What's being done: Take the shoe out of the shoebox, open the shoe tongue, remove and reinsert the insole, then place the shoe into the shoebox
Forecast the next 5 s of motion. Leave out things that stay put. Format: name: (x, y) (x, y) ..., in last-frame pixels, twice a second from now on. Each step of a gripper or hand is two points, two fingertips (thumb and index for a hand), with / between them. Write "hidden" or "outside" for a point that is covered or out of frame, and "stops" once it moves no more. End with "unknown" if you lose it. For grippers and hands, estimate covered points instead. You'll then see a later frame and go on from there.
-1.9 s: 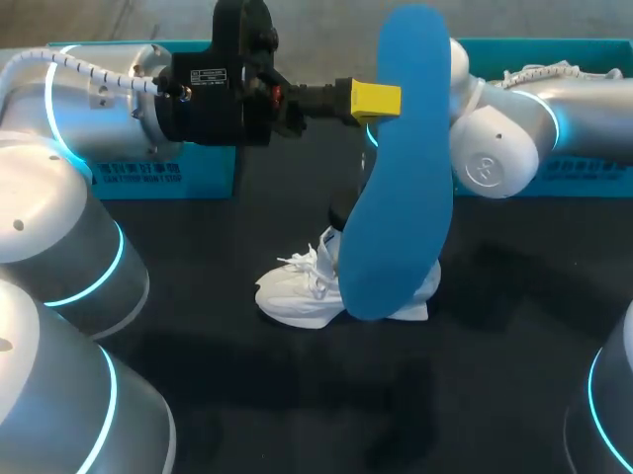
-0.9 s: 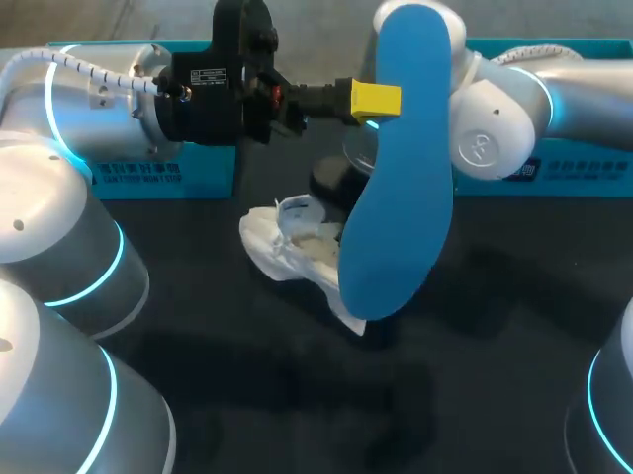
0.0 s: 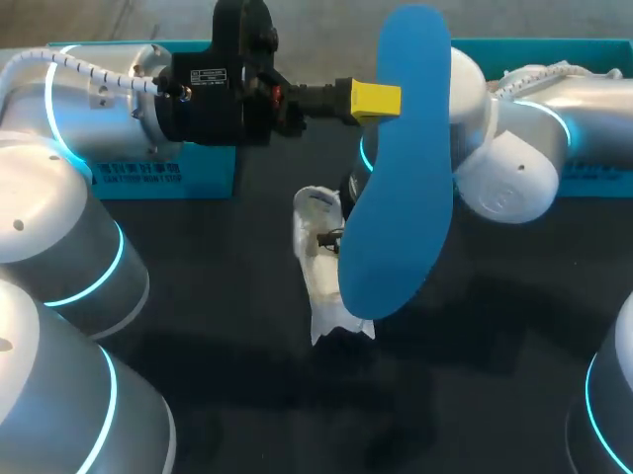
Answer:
white sneaker: (334, 264) (346, 259) (346, 264) stops
robot's left gripper: (402, 101)/(401, 100) (402, 101)/(401, 100) (402, 101)/(401, 100) (402, 101)/(401, 100) (402, 101)/(401, 100) (402, 101)/(401, 100) (402, 101)/(401, 100) (402, 101)/(401, 100) (402, 101)/(401, 100) (402, 101)/(401, 100) (400, 119)/(400, 119)
robot's right gripper: (350, 273)/(352, 273) (363, 267)/(365, 267) (363, 271)/(365, 271) (343, 262)/(372, 264) (350, 260)/(397, 264) (351, 260)/(397, 264) (357, 228)/(399, 241) (406, 184)/(431, 205) (452, 157)/(456, 186) (447, 150)/(447, 181) (448, 150)/(448, 181)

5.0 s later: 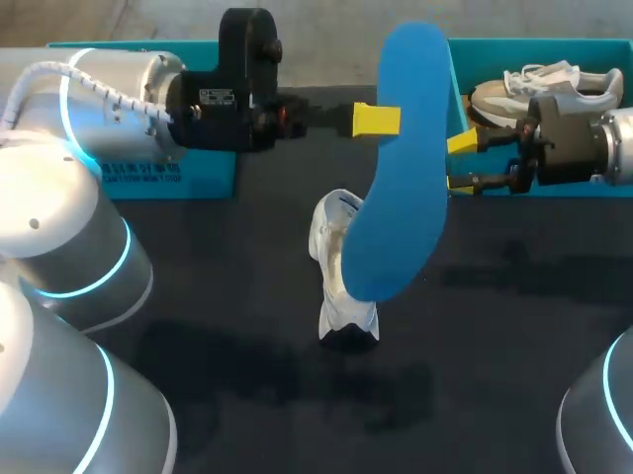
blue and black insole: (401, 167) (405, 147) (410, 127) (413, 116) (388, 141) (371, 161) (386, 162) (401, 163) (412, 162) (412, 161) (411, 173)
robot's left gripper: (400, 119)/(400, 119) (401, 108)/(400, 110) (404, 96)/(404, 98) (402, 103)/(402, 106) (371, 148)/(370, 151) (356, 162)/(355, 164) (368, 173)/(368, 174) (397, 178)/(396, 178) (407, 181)/(406, 182) (409, 178)/(402, 186) (403, 153)/(371, 187)
robot's right gripper: (448, 150)/(448, 181) (447, 149)/(447, 181) (447, 149)/(447, 181) (447, 149)/(447, 181) (448, 149)/(448, 181) (448, 145)/(448, 177) (450, 128)/(447, 161) (431, 126)/(428, 160) (418, 130)/(417, 143) (419, 139)/(419, 141) (418, 149)/(418, 150)

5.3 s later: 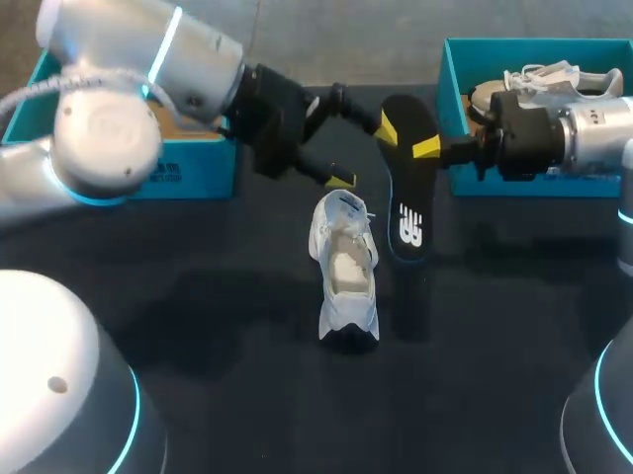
blue and black insole: (408, 178) (402, 178) (397, 178) (395, 177) (395, 177) (397, 174) (403, 168) (408, 162) (412, 156) (411, 155) (408, 159)
robot's left gripper: (394, 141)/(356, 179) (389, 116)/(337, 150) (390, 100)/(328, 122) (394, 94)/(329, 103) (413, 85)/(347, 95) (422, 79)/(357, 92) (396, 79)/(339, 101) (363, 91)/(320, 119) (347, 96)/(326, 134) (343, 103)/(336, 144) (375, 119)/(368, 154)
robot's right gripper: (414, 153)/(414, 155) (406, 154)/(406, 155) (403, 154)/(403, 155) (399, 152)/(399, 154) (399, 152)/(399, 154) (402, 151)/(402, 153) (409, 145)/(409, 147) (415, 134)/(415, 136) (419, 132)/(419, 133) (417, 131)/(417, 132) (414, 135)/(414, 137)

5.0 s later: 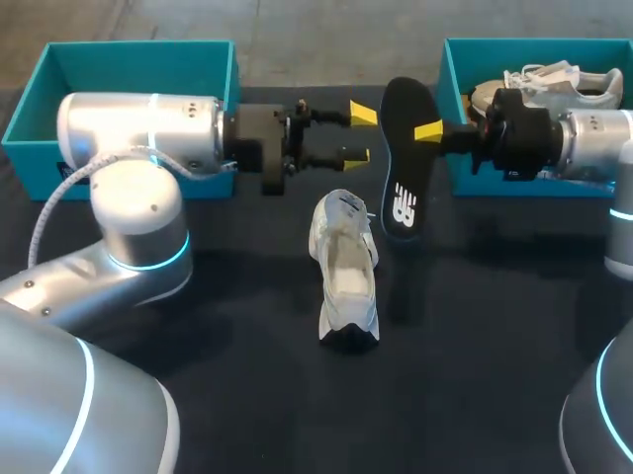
blue and black insole: (408, 159) (401, 162) (395, 164) (394, 165) (394, 169) (390, 173) (390, 174) (390, 174) (394, 178) (370, 198) (346, 217)
robot's left gripper: (375, 119)/(368, 154) (389, 126)/(384, 146) (394, 131)/(391, 143) (392, 143)/(391, 145) (392, 147)/(391, 150) (386, 152)/(386, 155) (386, 152)/(386, 155) (386, 153)/(386, 155) (390, 156)/(389, 159) (369, 176)/(369, 179) (339, 198)/(339, 201)
robot's right gripper: (414, 135)/(414, 137) (409, 138)/(409, 140) (398, 140)/(398, 141) (398, 139)/(398, 141) (422, 143)/(422, 169) (455, 160)/(460, 197) (456, 161)/(461, 198) (456, 161)/(461, 198) (459, 158)/(465, 196) (463, 176)/(477, 220) (458, 206)/(478, 254)

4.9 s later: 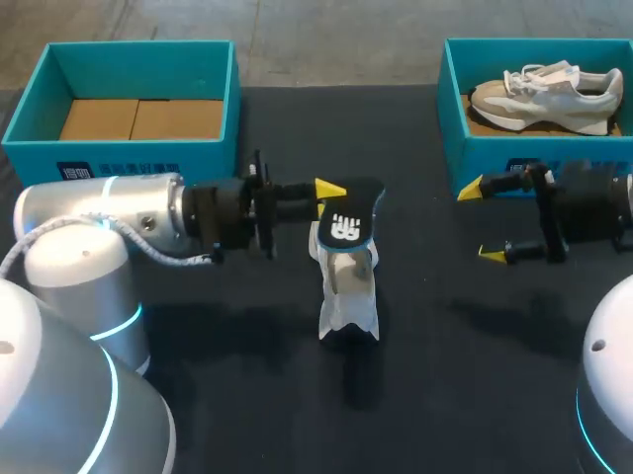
blue and black insole: (351, 214) (324, 227) (318, 238) (324, 245) (326, 250) (318, 256) (313, 260) (313, 268) (317, 270) (320, 271) (323, 270)
robot's left gripper: (345, 194)/(345, 198) (323, 210)/(323, 213) (318, 224)/(319, 228) (322, 236)/(323, 240) (329, 237)/(329, 240) (317, 246)/(318, 250) (313, 252)/(313, 256) (312, 262)/(313, 265) (319, 262)/(319, 266) stops
robot's right gripper: (460, 199)/(479, 247) (461, 213)/(480, 262) (457, 219)/(475, 271) (442, 239)/(457, 291) (409, 239)/(427, 289) (406, 239)/(425, 288) (411, 238)/(431, 288) (417, 247)/(438, 297) stops

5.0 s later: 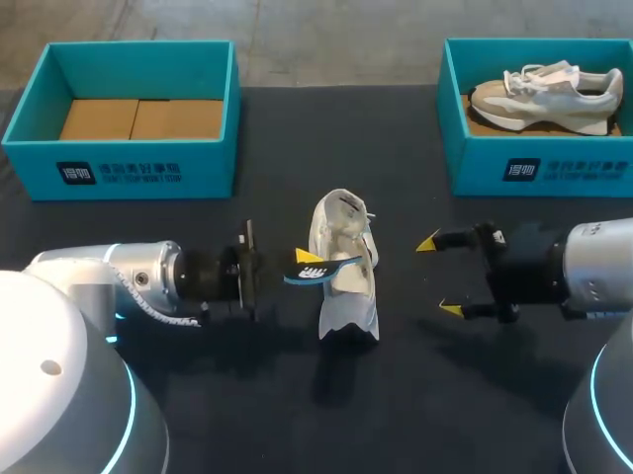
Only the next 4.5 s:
blue and black insole: (323, 270) (330, 267) (341, 267) (344, 269) (343, 272) (344, 271) stops
human hand: outside outside outside outside outside outside outside (441, 120)/(420, 156) (443, 135)/(421, 167) (444, 149)/(421, 179)
robot's left gripper: (324, 262)/(324, 265) (332, 257)/(332, 261) (346, 255)/(347, 258) (346, 261)/(346, 265) stops
robot's right gripper: (421, 250)/(442, 299) (422, 250)/(443, 300) (428, 251)/(448, 300) (430, 253)/(450, 303) (430, 254)/(449, 304) (429, 254)/(449, 303) (429, 250)/(448, 300) (406, 253)/(427, 298) (401, 250)/(423, 290) (386, 255)/(413, 290)

